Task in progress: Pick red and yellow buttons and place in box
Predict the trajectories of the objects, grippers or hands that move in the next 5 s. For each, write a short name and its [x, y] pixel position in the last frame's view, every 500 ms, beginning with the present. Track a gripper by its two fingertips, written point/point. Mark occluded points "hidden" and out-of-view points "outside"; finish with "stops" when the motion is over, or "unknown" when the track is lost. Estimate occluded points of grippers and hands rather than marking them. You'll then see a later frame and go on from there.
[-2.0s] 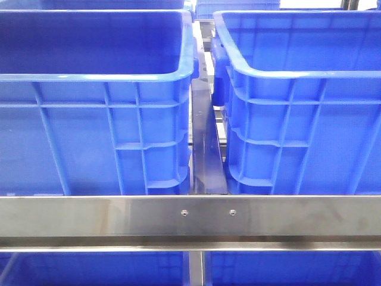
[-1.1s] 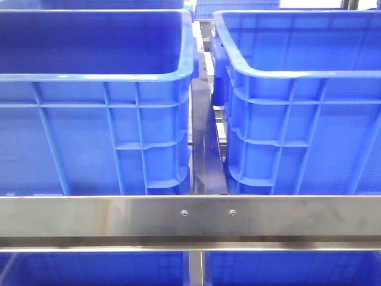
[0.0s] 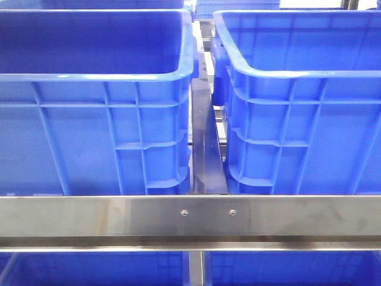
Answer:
left gripper: outside outside [10, 44]/[33, 42] [53, 95]/[89, 93] [71, 117]/[93, 114] [71, 110]/[89, 108] outside outside outside outside outside

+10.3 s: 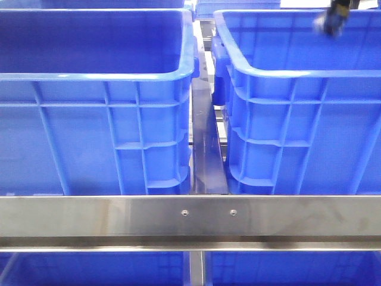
red push button: [333, 17] hidden hidden hidden hidden hidden [314, 83] stops
right gripper: [330, 8]/[348, 12] [319, 64]/[336, 67] [313, 78]/[331, 81] [308, 83]/[329, 85] [302, 87]/[326, 89] outside outside outside outside outside outside

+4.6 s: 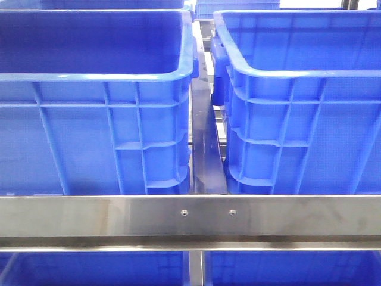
left gripper: outside outside outside outside [0, 76]/[28, 73] [0, 82]/[19, 78] [0, 101]/[35, 97] [14, 119]/[46, 116] [27, 122]/[43, 120] outside outside

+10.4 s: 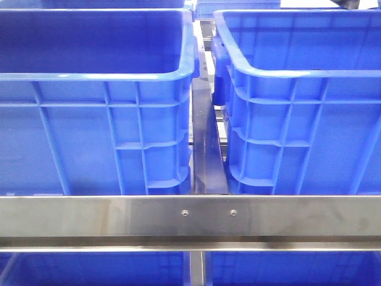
yellow push button: [344, 1] [375, 48] hidden hidden hidden [368, 80] stops
right gripper: outside [376, 35]/[380, 38] [366, 65]/[380, 68] [361, 81]/[378, 83] [357, 85]/[379, 87] [365, 51]/[380, 55] outside outside outside outside outside

